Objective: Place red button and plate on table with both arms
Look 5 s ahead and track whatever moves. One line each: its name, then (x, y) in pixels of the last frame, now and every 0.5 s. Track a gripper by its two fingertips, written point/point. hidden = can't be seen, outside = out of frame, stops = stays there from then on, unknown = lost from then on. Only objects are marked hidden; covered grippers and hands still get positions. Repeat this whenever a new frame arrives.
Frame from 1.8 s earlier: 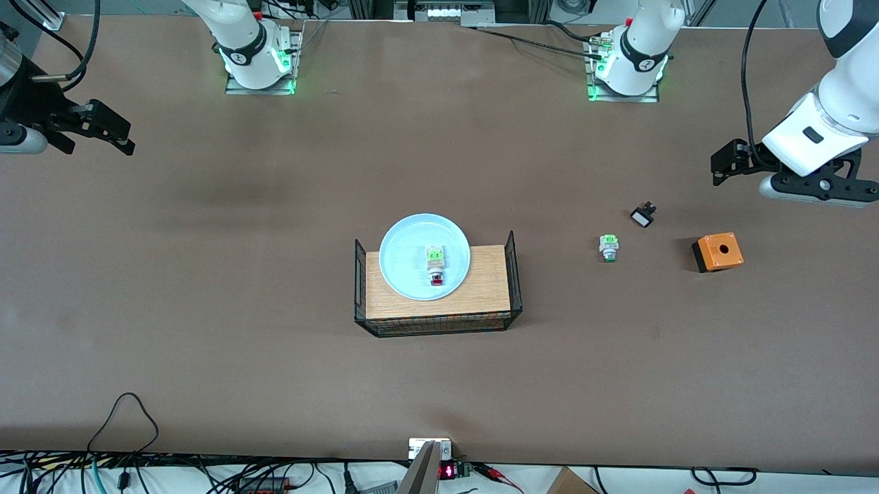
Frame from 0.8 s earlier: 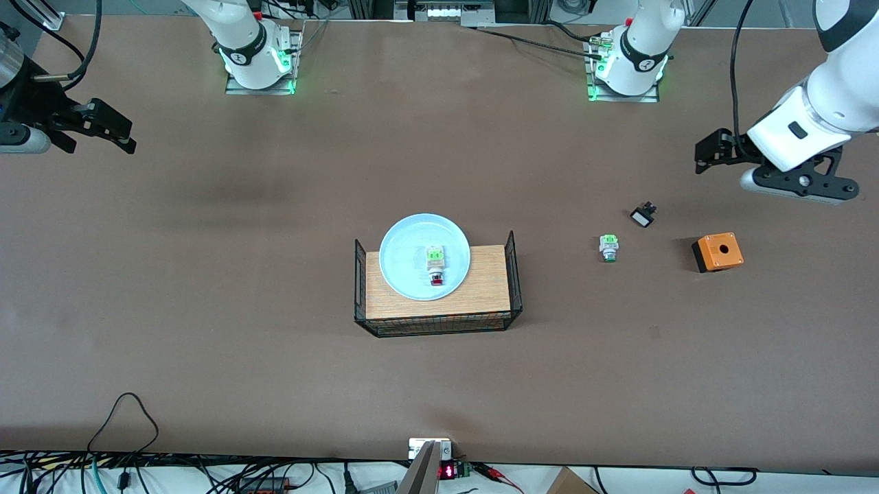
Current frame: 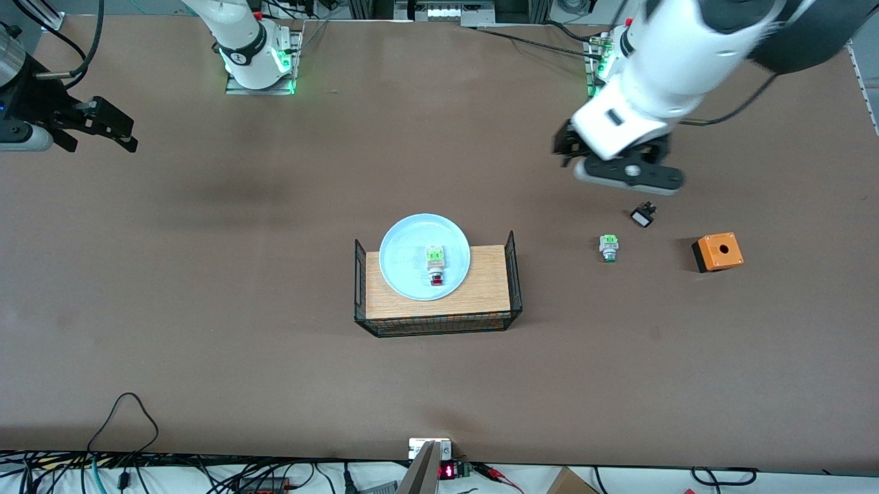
red push button: (435, 265) (435, 265) (435, 265) (435, 265) (434, 266) (433, 267) (433, 268) (465, 264) (546, 271) (620, 290) (651, 293)
robot's left gripper: (562, 163)/(616, 172) (453, 210)/(503, 213) (409, 243)/(454, 249) (402, 259)/(445, 265) (410, 249)/(452, 252) (417, 254)/(448, 256) (422, 257)/(441, 258) (441, 246)/(461, 245) (536, 254)/(559, 255) (642, 279)/(664, 284) (694, 292)/(714, 297)
robot's right gripper: (77, 147)/(133, 148) (79, 147)/(134, 147) (76, 144)/(131, 144) (82, 145)/(138, 144) (96, 170)/(150, 168) (93, 184)/(148, 183) (77, 176)/(134, 175) (94, 164)/(151, 161) (218, 159)/(269, 140) (334, 167)/(371, 136) (412, 213)/(433, 180)

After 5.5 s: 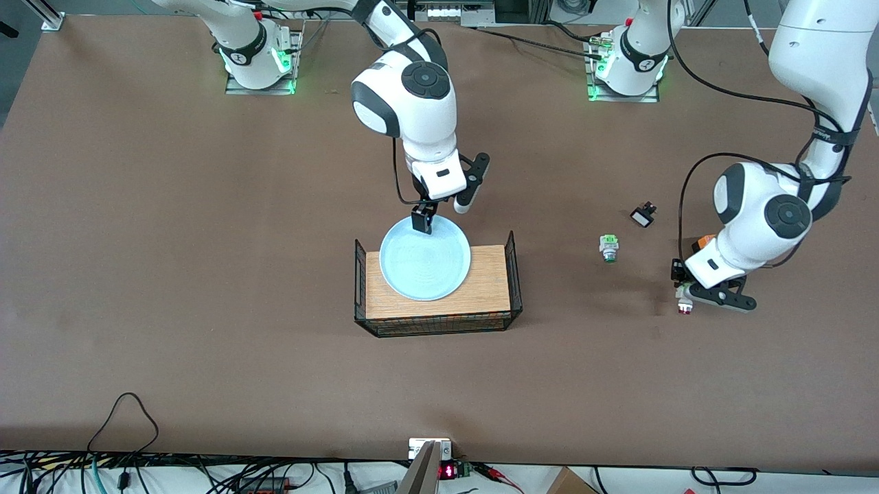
light blue plate: (424, 257) (424, 257) (427, 257) (422, 250) (373, 211) (255, 231) (247, 234) (239, 236) (233, 239) (237, 240) (242, 242)
robot's left gripper: (677, 284)/(694, 289) (669, 280)/(685, 284) (665, 280)/(690, 286) (672, 273)/(711, 282) (675, 256)/(722, 266) (665, 222)/(718, 229) (687, 207)/(742, 212) (704, 190)/(758, 197) (702, 174)/(756, 182) stops
robot's right gripper: (426, 232)/(442, 202) (433, 229)/(438, 218) (440, 222)/(441, 221) (443, 215)/(443, 215) (402, 170)/(403, 169) (291, 203)/(292, 202) (256, 231)/(257, 231) (270, 238)/(271, 238) (269, 243)/(271, 243) (246, 247)/(276, 251) (221, 243)/(262, 248)

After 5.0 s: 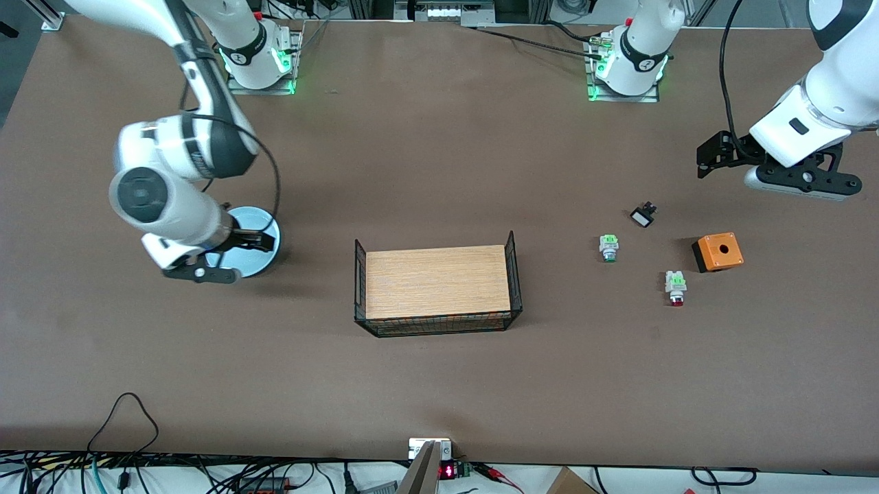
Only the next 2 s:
robot's right gripper: (222, 243)/(263, 248) (176, 230)/(223, 228) (143, 206)/(196, 200) (133, 187)/(185, 187) (118, 174)/(171, 176)

